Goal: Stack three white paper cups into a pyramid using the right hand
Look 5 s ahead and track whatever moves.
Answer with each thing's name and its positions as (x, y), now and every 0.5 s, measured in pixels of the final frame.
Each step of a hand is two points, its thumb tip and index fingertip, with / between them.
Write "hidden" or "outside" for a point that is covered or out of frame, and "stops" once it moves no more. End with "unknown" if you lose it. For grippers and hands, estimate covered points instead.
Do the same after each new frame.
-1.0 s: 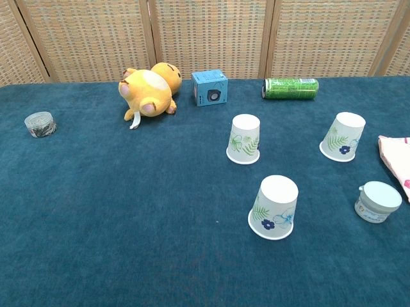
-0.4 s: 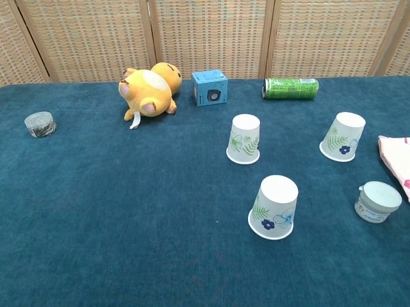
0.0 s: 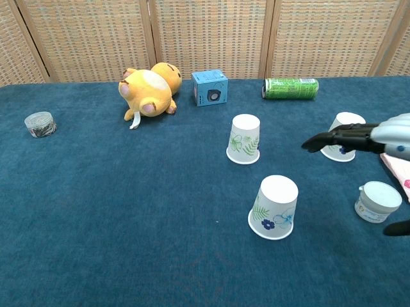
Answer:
white paper cup with floral print: (274, 208) (274, 208) (286, 213) (283, 152) (298, 99) (298, 112) (295, 126) (286, 131) (281, 135) stops
silver and black robot hand: (384, 232)/(308, 150) (325, 233)/(272, 173) (305, 224)/(278, 191) (299, 162)/(278, 129) (311, 105)/(292, 77) (308, 118)/(289, 94) (304, 131)/(285, 109) (294, 136)/(277, 114) (288, 134)/(265, 100) (316, 129)/(279, 80) (356, 134)/(321, 93)

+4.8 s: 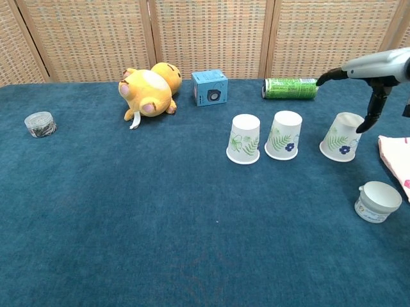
white paper cup with floral print: (342, 137) (342, 137) (343, 135) (346, 120) (296, 79) (252, 90) (261, 96) (268, 100) (270, 102) stops
silver and black robot hand: (357, 131)/(317, 84) (354, 139)/(326, 106) (351, 143)/(333, 121) (354, 128)/(338, 106) (305, 88)/(286, 61) (259, 99)/(242, 71) (268, 104)/(252, 77) (274, 108)/(257, 81) (277, 110)/(259, 84) (287, 108)/(255, 65) outside

